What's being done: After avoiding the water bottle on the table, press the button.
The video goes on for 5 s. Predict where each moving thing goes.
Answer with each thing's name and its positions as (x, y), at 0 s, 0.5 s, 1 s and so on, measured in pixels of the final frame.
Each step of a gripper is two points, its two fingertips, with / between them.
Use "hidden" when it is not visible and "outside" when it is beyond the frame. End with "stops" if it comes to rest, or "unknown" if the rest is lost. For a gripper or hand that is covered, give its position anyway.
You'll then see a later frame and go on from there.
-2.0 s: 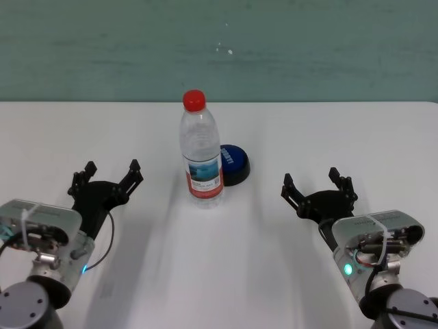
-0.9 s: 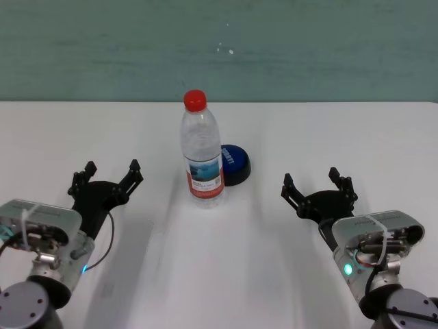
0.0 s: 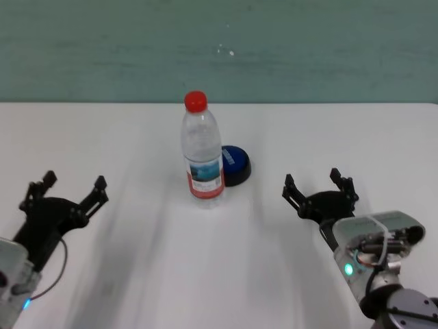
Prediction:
robot's left gripper: (44, 158)/(94, 171) (76, 152)/(124, 173) (113, 160)/(157, 185) (120, 171)/(162, 196) (121, 173)/(162, 197) (122, 173)/(163, 198) (120, 173)/(161, 198) (99, 177)/(142, 203) (67, 178)/(112, 206) (55, 162)/(98, 190) (68, 140)/(109, 167)

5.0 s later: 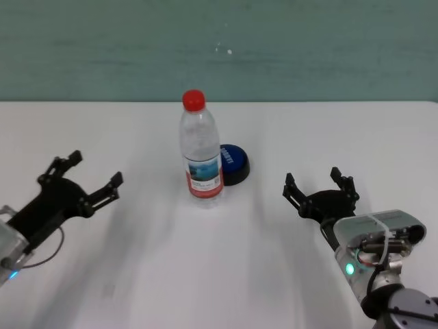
robot's left gripper: (68, 140)/(109, 167) (91, 125)/(129, 151) (107, 116)/(143, 142) (101, 117)/(136, 143) (100, 111)/(134, 137) (114, 100)/(146, 125) (127, 91)/(158, 117) (140, 85)/(170, 111) (148, 84)/(178, 111) (151, 87)/(181, 114) (140, 87)/(171, 113)

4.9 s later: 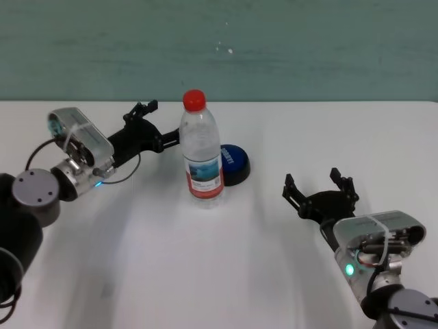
robot's left gripper: (145, 87)/(175, 114) (106, 86)/(140, 112) (58, 93)/(98, 120) (52, 111)/(97, 139) (83, 129)/(129, 155) (119, 146)/(164, 172) (123, 169)/(169, 194) (107, 180)/(153, 202) (97, 185)/(144, 204) stops

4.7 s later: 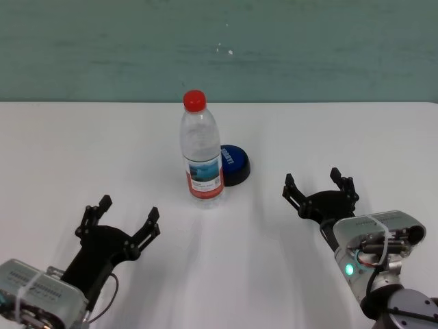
robot's right gripper: (287, 172)/(330, 166) (288, 170)/(331, 164) (290, 154)/(334, 146) (281, 156)/(325, 140) (270, 185)/(311, 164) (257, 219)/(296, 195) (258, 233)/(296, 206) (276, 221)/(314, 194) (289, 214)/(328, 189) (299, 213)/(337, 188) (299, 215)/(338, 190)

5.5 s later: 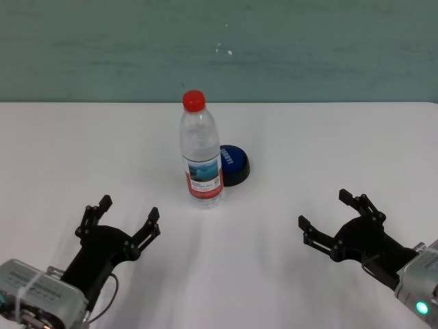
robot's right gripper: (298, 215)/(337, 191) (299, 215)/(337, 190) (299, 203)/(338, 177) (300, 175)/(340, 147) (296, 158)/(333, 133) (295, 161)/(329, 140) (298, 167)/(331, 148) (298, 170)/(331, 150) (298, 153)/(331, 134) (292, 130)/(323, 113) (280, 125)/(309, 109)

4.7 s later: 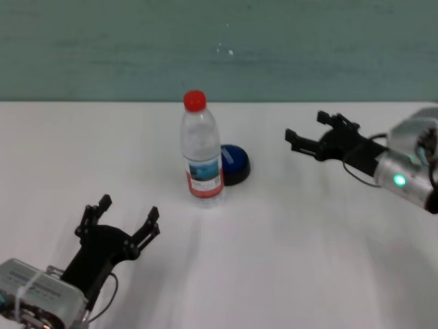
robot's right gripper: (287, 127)/(318, 110) (275, 123)/(305, 107) (261, 122)/(290, 104) (248, 123)/(276, 105) (240, 123)/(267, 104) (234, 123)/(261, 104) (230, 128)/(257, 110) (228, 135)/(254, 117) (227, 143)/(253, 125) (229, 148)/(254, 130) (229, 143)/(255, 125)

